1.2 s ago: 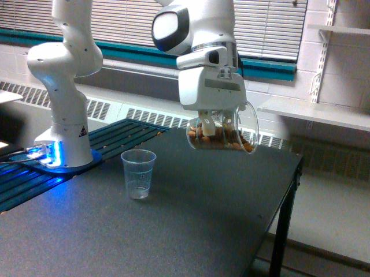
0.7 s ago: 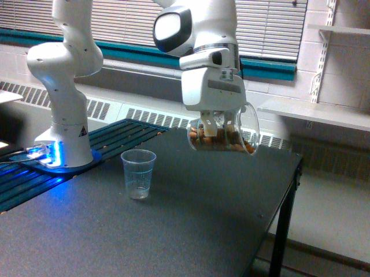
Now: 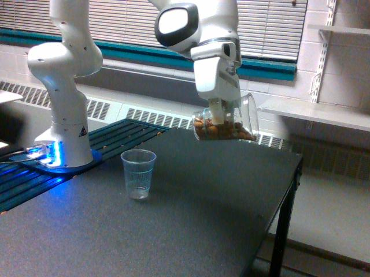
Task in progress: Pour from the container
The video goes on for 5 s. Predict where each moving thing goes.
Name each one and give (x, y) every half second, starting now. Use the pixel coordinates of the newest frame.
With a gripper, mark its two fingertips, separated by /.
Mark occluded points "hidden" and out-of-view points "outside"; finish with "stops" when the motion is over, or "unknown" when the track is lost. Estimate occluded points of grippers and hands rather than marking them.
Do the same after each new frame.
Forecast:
clear pouring container: (227, 121) (204, 109) (186, 99) (181, 96) (175, 94) (163, 92) (149, 89) (140, 87) (134, 87) (128, 87) (124, 88)
brown almonds: (220, 131) (198, 119) (180, 108) (176, 105) (170, 102) (158, 99) (145, 96) (136, 93) (129, 93) (124, 93) (120, 95)
gripper: (222, 123)/(223, 124) (204, 114)/(205, 114) (183, 102)/(184, 102) (181, 100)/(182, 100) (177, 98)/(178, 99) (164, 92)/(165, 93) (150, 92)/(151, 93) (141, 89)/(142, 90) (134, 90)/(136, 90) (127, 89)/(129, 89) (124, 90)/(125, 91)

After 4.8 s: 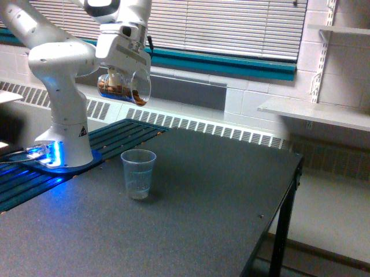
clear pouring container: (125, 87) (123, 91) (120, 98) (119, 100) (118, 100) (117, 101) (116, 102) (114, 103) (111, 104) (111, 107) (111, 110)
brown almonds: (121, 93) (119, 98) (117, 103) (119, 107) (122, 121) (125, 135) (128, 149) (133, 164) (138, 178) (139, 186) (140, 188)
gripper: (125, 89)/(126, 90) (122, 94)/(124, 94) (120, 99)/(121, 100) (118, 101)/(120, 101) (118, 102)/(119, 103) (117, 103)/(119, 103) (115, 103)/(117, 104) (113, 104)/(115, 105) (110, 106)/(112, 106) (109, 108)/(111, 108) (109, 111)/(111, 111)

